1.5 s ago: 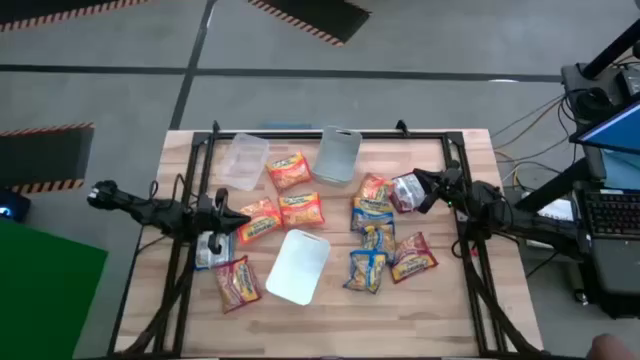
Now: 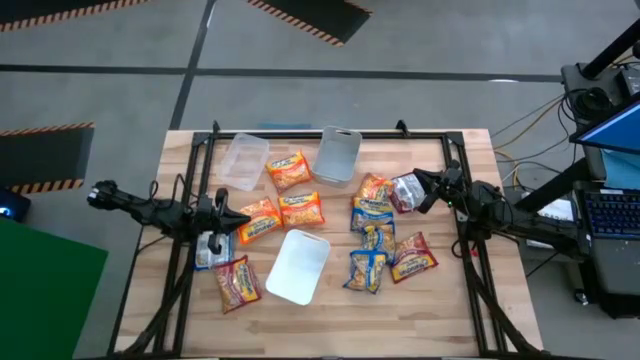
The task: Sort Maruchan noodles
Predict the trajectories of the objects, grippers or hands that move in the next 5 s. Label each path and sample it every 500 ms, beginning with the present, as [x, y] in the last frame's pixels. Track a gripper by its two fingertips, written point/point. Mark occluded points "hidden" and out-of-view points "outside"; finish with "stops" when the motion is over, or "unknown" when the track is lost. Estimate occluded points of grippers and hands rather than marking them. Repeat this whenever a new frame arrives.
robot's left gripper: [251, 219]/[251, 219] [251, 219]/[251, 219] [251, 219]/[251, 219] [248, 214]/[248, 214] [246, 209]/[246, 209] [247, 209]/[247, 209] [249, 200]/[249, 200] [243, 184]/[243, 184] [239, 180]/[239, 180] [236, 176]/[236, 176] [229, 169]/[229, 169]
robot's right gripper: [410, 173]/[410, 173] [410, 173]/[410, 173] [410, 173]/[410, 173] [410, 173]/[410, 173] [410, 173]/[410, 173] [406, 178]/[406, 178] [397, 197]/[398, 197] [393, 181]/[393, 181] [383, 165]/[383, 165] [403, 183]/[403, 183] [406, 195]/[406, 195]

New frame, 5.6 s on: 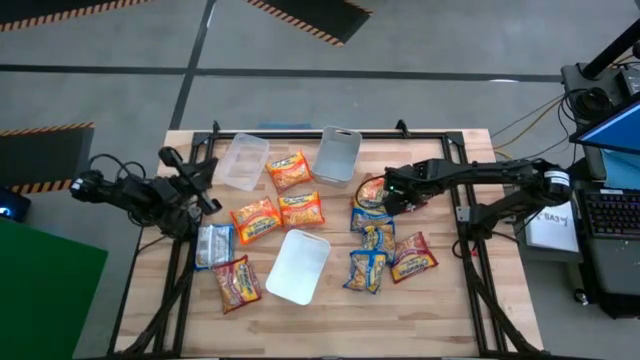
orange noodle packet: [373, 192] [372, 192] [371, 191] [369, 191] [368, 192] [366, 190] [367, 182] [368, 175] [359, 162] [341, 140] [339, 125]
robot's right gripper: [398, 204]/[411, 198] [395, 198]/[408, 190] [388, 195]/[398, 188] [380, 187]/[392, 184] [372, 188]/[386, 185] [367, 185]/[377, 185] [369, 182]/[369, 182] [373, 175]/[373, 175] [368, 163]/[368, 163] [350, 139]/[350, 139] [350, 127]/[350, 127]

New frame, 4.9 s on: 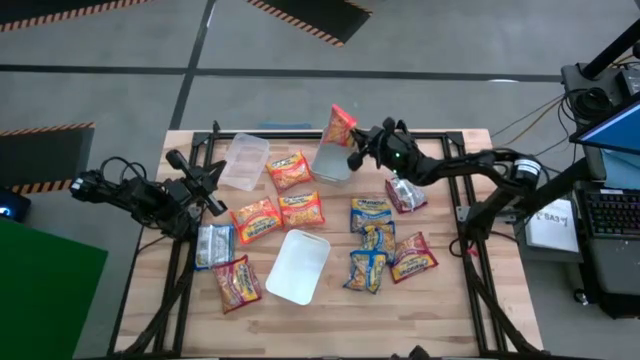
orange noodle packet: [339, 126] [337, 120] [304, 118] [272, 116] [260, 119] [254, 124] [248, 128] [249, 132] [252, 136] [253, 140] [254, 142]
robot's right gripper: [350, 128]/[350, 128] [346, 122]/[346, 122] [315, 112]/[315, 112] [279, 114]/[279, 114] [265, 117]/[265, 117] [266, 119]/[266, 119] [258, 126]/[258, 126] [260, 129]/[260, 129] [260, 131]/[262, 129] [259, 129]/[263, 126] [268, 147]/[270, 144]

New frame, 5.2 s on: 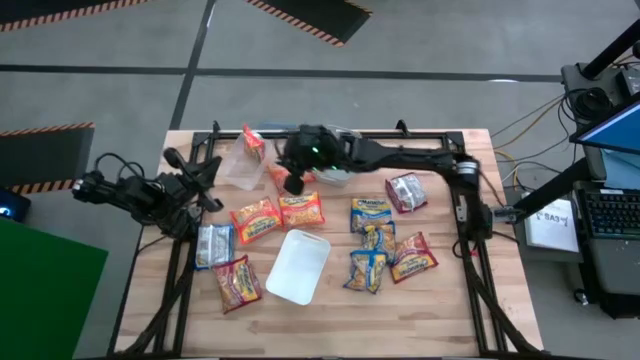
blue and silver noodle packet: [214, 246] [214, 246] [214, 246] [214, 246] [214, 246] [214, 246] [214, 246] [214, 246] [215, 245] [225, 237] [261, 224]
robot's left gripper: [223, 158]/[223, 158] [237, 162]/[237, 162] [252, 168]/[252, 168] [268, 176]/[268, 176] [255, 197]/[255, 197] [232, 231]/[232, 231] [226, 226]/[235, 232] [221, 233]/[233, 239] [223, 237]/[228, 240] [231, 233]/[231, 233] [268, 218]/[268, 218]
robot's right gripper: [278, 162]/[279, 159] [323, 190]/[323, 188] [358, 188]/[358, 185] [380, 188]/[381, 185] [394, 181]/[394, 178] stops

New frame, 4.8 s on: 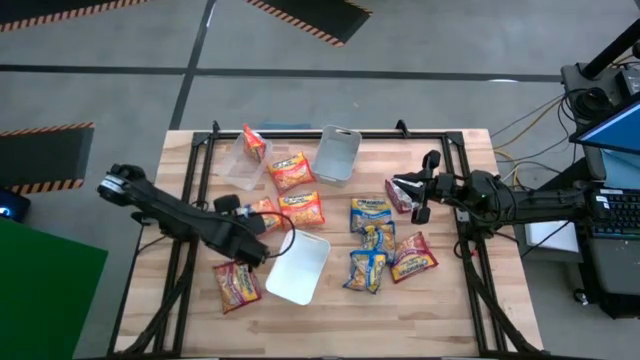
blue and silver noodle packet: [239, 227] [293, 219] [300, 226] [301, 231] [301, 233] [298, 232] [297, 234] [302, 239] [303, 241] stops
robot's left gripper: [247, 223]/[247, 223] [289, 216]/[289, 216] [297, 227]/[297, 227] [297, 231]/[297, 231] [297, 230]/[297, 230] [297, 220]/[297, 221] [271, 190]/[272, 204] [249, 165]/[256, 179] stops
robot's right gripper: [393, 180]/[394, 177] [389, 184]/[390, 181] [365, 194]/[364, 188] [329, 216]/[325, 197] [311, 231]/[303, 213] [306, 227]/[304, 223] [305, 227]/[305, 226] [311, 235]/[311, 234] stops

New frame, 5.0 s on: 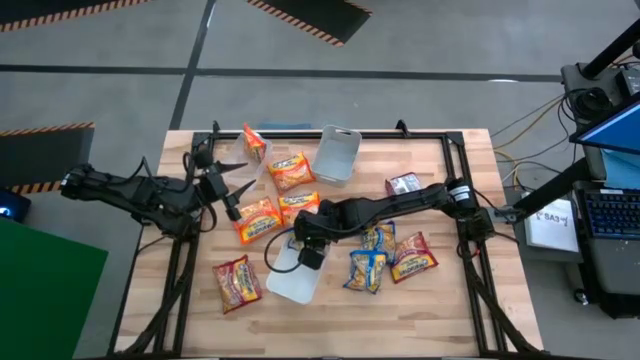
robot's left gripper: [248, 164]/[255, 178] [249, 164]/[256, 178] [252, 167]/[259, 182] [264, 179]/[268, 193] stops
robot's right gripper: [307, 238]/[308, 236] [309, 241]/[312, 232] [324, 233]/[326, 224] [338, 222]/[339, 213] [365, 201]/[367, 193] [370, 204]/[372, 194] [367, 209]/[368, 200] [365, 207]/[366, 204] [364, 197]/[364, 197] [365, 197]/[367, 187] [364, 214]/[366, 203]

